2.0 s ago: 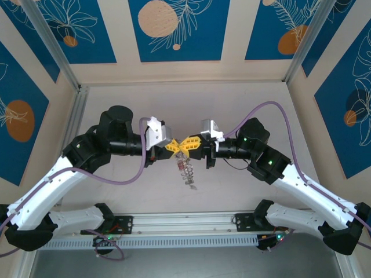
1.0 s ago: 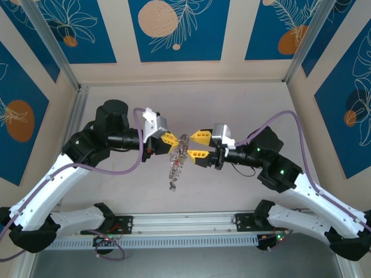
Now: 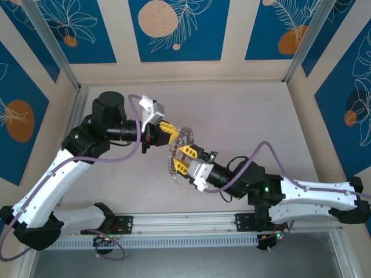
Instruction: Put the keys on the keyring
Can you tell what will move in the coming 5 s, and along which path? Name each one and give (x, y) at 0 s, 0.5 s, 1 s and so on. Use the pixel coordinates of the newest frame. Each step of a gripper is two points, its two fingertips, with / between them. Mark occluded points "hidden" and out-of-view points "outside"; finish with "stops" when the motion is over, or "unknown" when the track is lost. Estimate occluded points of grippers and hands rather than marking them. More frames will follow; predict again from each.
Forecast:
large metal keyring with tagged keys: (181, 151) (180, 148) (179, 145) (180, 145) (181, 145) (180, 145) (179, 144) (179, 144) stops
robot's right gripper: (175, 158)/(180, 149) (179, 155)/(184, 146) (182, 152)/(186, 144) (186, 151)/(191, 143) (192, 144)/(197, 136) (185, 144)/(190, 136) (181, 146)/(186, 137) (176, 146)/(180, 138) (174, 144)/(178, 137) (174, 144)/(177, 137) (176, 141)/(178, 137)

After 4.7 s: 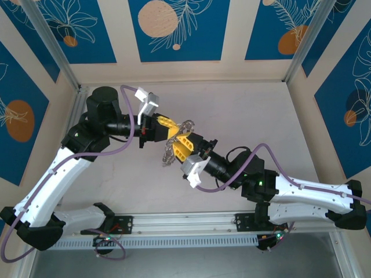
large metal keyring with tagged keys: (178, 142) (176, 141) (176, 142) (178, 146) (181, 151) (183, 155) (184, 155) (184, 156) (183, 158) (185, 156) (186, 159)
robot's left gripper: (178, 128)/(178, 129) (177, 128)/(177, 128) (177, 128)/(177, 128) (173, 126)/(174, 131) (162, 133)/(162, 135) (169, 133)/(169, 139) (180, 138)/(180, 145) (181, 141)/(181, 147) (181, 144)/(181, 144) stops
robot's right gripper: (174, 143)/(178, 137) (176, 140)/(177, 138) (179, 137)/(179, 137) (190, 128)/(190, 128) (187, 137)/(187, 137) (182, 141)/(182, 141) (182, 143)/(182, 143) (182, 145)/(182, 145) (182, 144)/(182, 142) (191, 144)/(192, 137) (191, 138)/(193, 133)

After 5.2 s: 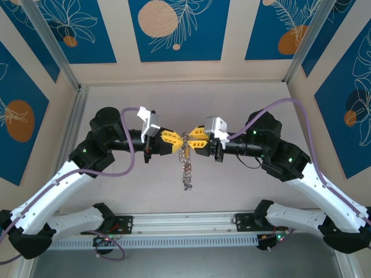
large metal keyring with tagged keys: (185, 160) (184, 155) (184, 156) (182, 154) (181, 151) (182, 147) (177, 157) (180, 160) (180, 156) (176, 157) (180, 153)
robot's left gripper: (182, 142)/(182, 142) (182, 140)/(182, 140) (182, 141)/(182, 141) (182, 140)/(182, 140) (178, 135)/(178, 140) (173, 137)/(174, 143) (175, 138)/(175, 144) (176, 137)/(177, 143) (178, 140)/(178, 142) (178, 142)/(178, 142) (179, 139)/(179, 139)
robot's right gripper: (188, 142)/(189, 136) (191, 143)/(192, 136) (185, 141)/(186, 136) (184, 140)/(184, 138) (185, 135)/(185, 135) (186, 137)/(186, 137) (182, 140)/(182, 140) (181, 144)/(181, 144) (181, 143)/(181, 143) (181, 146)/(181, 142) (182, 145)/(182, 140)

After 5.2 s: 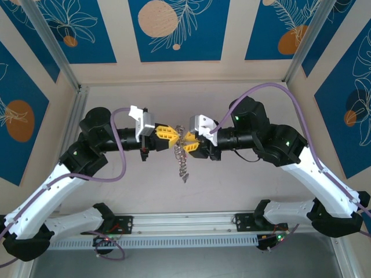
robot's right gripper: (184, 148)/(184, 141) (186, 142)/(186, 140) (184, 141)/(184, 139) (197, 141)/(199, 129) (181, 138)/(182, 127) (181, 130)/(181, 130) (180, 137)/(181, 128) (180, 139)/(181, 130) (181, 139)/(181, 130) (180, 135)/(181, 131) (181, 133)/(181, 133)

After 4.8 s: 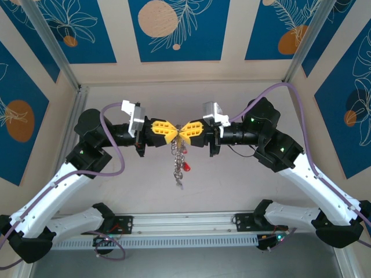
robot's left gripper: (177, 132)/(177, 132) (174, 126)/(175, 132) (171, 126)/(173, 133) (173, 128)/(175, 136) (175, 129)/(176, 137) (176, 135)/(176, 135) (178, 136)/(178, 136) (180, 134)/(180, 134) (180, 132)/(180, 133) (180, 128)/(180, 128) (180, 126)/(180, 127)

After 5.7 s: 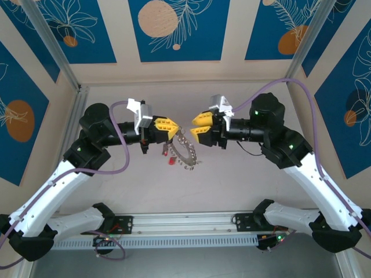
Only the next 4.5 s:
robot's left gripper: (177, 127)/(177, 127) (178, 129)/(178, 130) (178, 129)/(178, 129) (179, 128)/(179, 128) (179, 126)/(179, 131) (171, 124)/(173, 134) (172, 126)/(174, 136) (175, 127)/(176, 134) (176, 127)/(176, 133) (176, 130)/(176, 130)
robot's right gripper: (190, 131)/(192, 123) (184, 133)/(185, 124) (181, 134)/(181, 127) (180, 132)/(180, 132) (183, 130)/(183, 130) (180, 128)/(180, 128) (178, 135)/(178, 135) stops

